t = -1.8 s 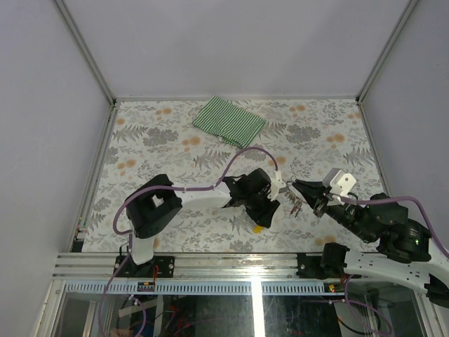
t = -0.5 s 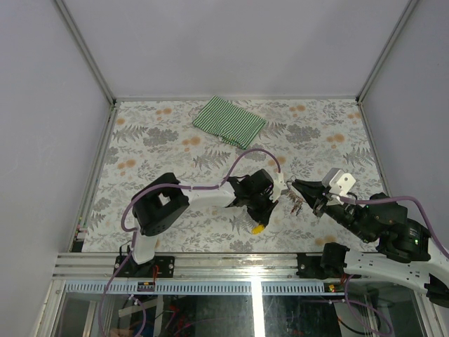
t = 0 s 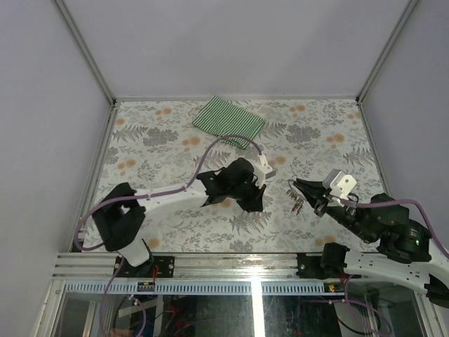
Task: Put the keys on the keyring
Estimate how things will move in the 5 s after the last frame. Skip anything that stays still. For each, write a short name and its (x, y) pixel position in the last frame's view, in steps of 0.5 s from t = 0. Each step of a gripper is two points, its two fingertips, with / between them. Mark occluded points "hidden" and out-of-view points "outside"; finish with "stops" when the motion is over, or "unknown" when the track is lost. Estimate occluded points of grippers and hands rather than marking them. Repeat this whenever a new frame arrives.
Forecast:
key with yellow tag: hidden hidden hidden (234, 207) (234, 214) (232, 216) stops
large metal keyring with keys: (295, 194) (278, 202) (262, 210) (251, 216) stops
robot's left gripper: (262, 208)/(262, 208) (251, 181)/(252, 181) (241, 179)/(241, 180) (236, 201)/(236, 202) (239, 205)/(239, 206) (237, 209)/(237, 210) (239, 211)/(239, 212) (238, 215)/(238, 216) (237, 217)/(237, 218) (237, 216)/(237, 217) (238, 214)/(238, 215)
robot's right gripper: (294, 180)/(294, 180) (281, 185)/(281, 185) (247, 203)/(247, 203) (242, 214)/(242, 214) (240, 215)/(240, 215) (239, 214)/(239, 214) (238, 214)/(238, 214) (238, 215)/(238, 215) (239, 216)/(239, 216) (241, 215)/(241, 215) (244, 214)/(244, 214)

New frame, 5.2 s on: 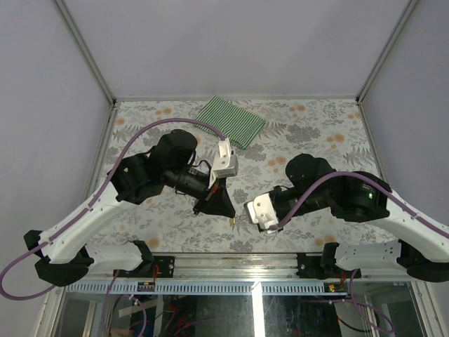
key with yellow tag: (232, 220) (233, 217) (231, 213) (230, 202) (229, 192) (228, 188) (231, 187) (232, 185) (235, 182) (244, 175) (242, 171)
large metal keyring with keys: (253, 217) (255, 219) (252, 216) (250, 210) (249, 201) (250, 197) (250, 195) (249, 192) (251, 191) (257, 186) (254, 184)
robot's left gripper: (236, 215)/(236, 216) (234, 211)/(234, 212) (235, 209)/(235, 210) (232, 197)/(232, 198) (230, 185)/(230, 185) (231, 183)/(231, 184) (232, 183)/(232, 183) (233, 180)/(234, 181) (234, 178)/(234, 179) (231, 181)/(231, 182) (222, 167)/(230, 181)
robot's right gripper: (248, 215)/(248, 215) (248, 216)/(248, 216) (245, 214)/(245, 214) (245, 207)/(245, 207) (241, 196)/(241, 196) (239, 188)/(239, 188) (238, 186)/(238, 186) (236, 181)/(236, 181) (238, 177)/(238, 177) (249, 169)/(249, 169) (246, 165)/(246, 165)

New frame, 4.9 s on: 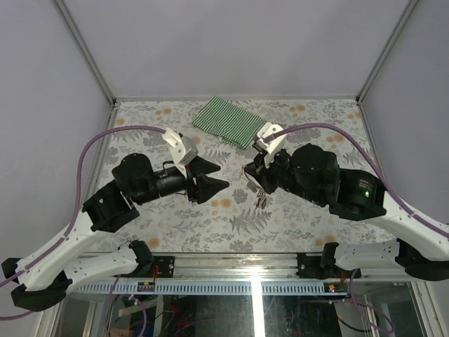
key with yellow tag: (242, 172) (239, 168) (238, 164) (239, 162) (239, 160) (240, 159) (243, 161) (249, 165) (255, 168) (259, 185) (255, 199)
large metal keyring with keys: (254, 185) (251, 182) (249, 180) (250, 180) (252, 180) (254, 180) (258, 179) (262, 177) (266, 176) (262, 186) (255, 195)
robot's left gripper: (222, 169)/(230, 182) (230, 159)/(243, 180) (232, 156)/(246, 175) (238, 159)/(242, 164) (239, 161)/(240, 162) (239, 161)/(240, 162) (237, 162)/(238, 163) (238, 166)/(240, 169) (231, 166)/(237, 176) (235, 169)/(240, 181) (246, 177)/(249, 194)
robot's right gripper: (247, 166)/(247, 166) (245, 161)/(245, 161) (243, 161)/(243, 161) (243, 162)/(243, 162) (245, 160)/(245, 160) (249, 160)/(249, 160) (252, 164)/(252, 164) (255, 161)/(255, 161) (265, 154)/(265, 154) (260, 180)/(260, 180) (255, 186)/(255, 186)

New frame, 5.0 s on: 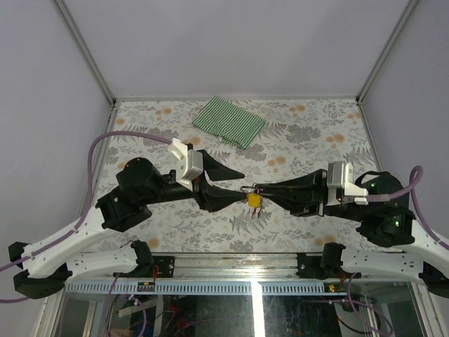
key with yellow tag: (254, 199) (250, 192) (257, 194) (249, 193) (240, 189) (242, 199) (251, 210) (256, 206) (252, 194) (250, 190) (250, 190)
large metal keyring with keys: (254, 195) (252, 194) (243, 190) (242, 181) (238, 172) (238, 181) (245, 193) (245, 193) (235, 188) (229, 187) (229, 187)
robot's left gripper: (246, 177)/(249, 194) (247, 187)/(248, 189) (237, 179)/(238, 181) (235, 174)/(236, 176) (231, 166)/(232, 167) (229, 171)/(230, 172) (248, 194)/(248, 195) (240, 184)/(240, 184) (224, 178)/(225, 178) (213, 171)/(222, 171) (180, 158)/(203, 157)
robot's right gripper: (254, 186)/(254, 186) (250, 183)/(250, 183) (257, 189)/(259, 179) (276, 194)/(283, 176) (272, 184)/(285, 169) (276, 164)/(291, 158) (273, 180)/(293, 176) (272, 186)/(291, 182) (282, 183)/(302, 180) (284, 188)/(305, 187) (299, 180)/(323, 178)

